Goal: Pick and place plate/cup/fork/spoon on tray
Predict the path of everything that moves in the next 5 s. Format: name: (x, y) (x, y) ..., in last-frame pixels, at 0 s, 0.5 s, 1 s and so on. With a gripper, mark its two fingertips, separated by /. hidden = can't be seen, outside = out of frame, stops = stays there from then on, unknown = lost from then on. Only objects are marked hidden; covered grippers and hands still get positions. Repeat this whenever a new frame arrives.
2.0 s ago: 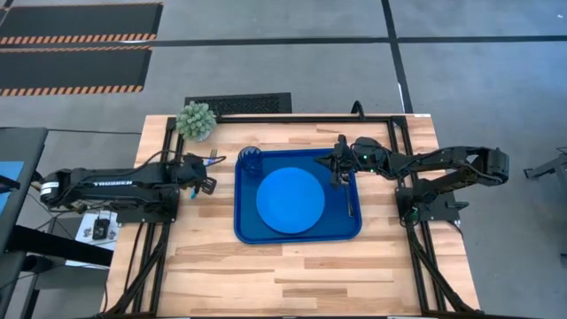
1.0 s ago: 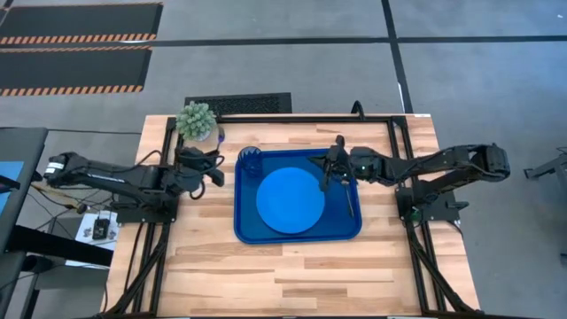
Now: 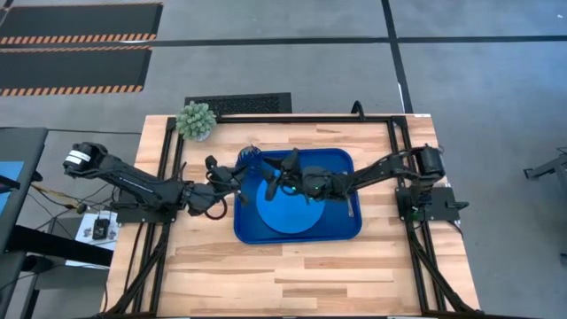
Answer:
iridescent metal fork: (249, 165) (251, 166) (251, 166) (252, 166) (268, 152) (309, 164) (331, 186) (335, 191) (337, 196) (340, 197) (342, 197)
robot's left gripper: (249, 165)/(249, 165) (252, 169)/(252, 169) (252, 170)/(253, 170) (253, 172)/(255, 174) (251, 173)/(255, 180) (244, 181)/(244, 182) (242, 179)/(242, 179) stops
robot's right gripper: (256, 165)/(262, 156) (252, 164)/(256, 158) (253, 161)/(253, 160) (253, 161)/(253, 161) (265, 146)/(265, 145) (309, 157)/(309, 157) (329, 179)/(329, 179) (330, 180)/(330, 180) (331, 185)/(332, 185) stops

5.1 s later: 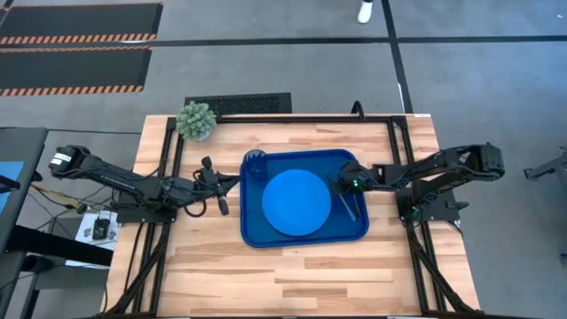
robot's right gripper: (332, 186)/(336, 185) (334, 184)/(337, 183) (335, 184)/(341, 181) (337, 192)/(342, 189) (338, 193)/(341, 191) (340, 195)/(341, 194) (341, 194)/(342, 194) (342, 192)/(345, 191) (339, 189)/(345, 187) (365, 195)/(366, 195) (371, 204)/(371, 204)

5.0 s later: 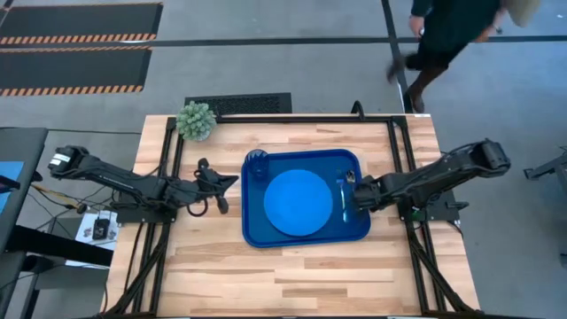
iridescent metal fork: (343, 197) (335, 198) stops
dark blue tray: (305, 198) (297, 198) stops
round blue plate: (299, 203) (290, 203) stops
silver spoon: (354, 191) (346, 193) stops
robot's left gripper: (238, 177)/(238, 177) (227, 172)/(227, 172) (222, 183)/(222, 183) (222, 183)/(222, 183) (229, 187)/(229, 187) (231, 180)/(231, 180) (229, 175)/(229, 175) (220, 170)/(220, 170) stops
robot's right gripper: (371, 204)/(371, 204) (361, 208)/(361, 208) (358, 213)/(358, 212) (355, 209)/(355, 209) (330, 186)/(330, 186) (328, 172)/(328, 172) (342, 168)/(342, 167) (349, 168)/(349, 168) (356, 166)/(356, 166) stops

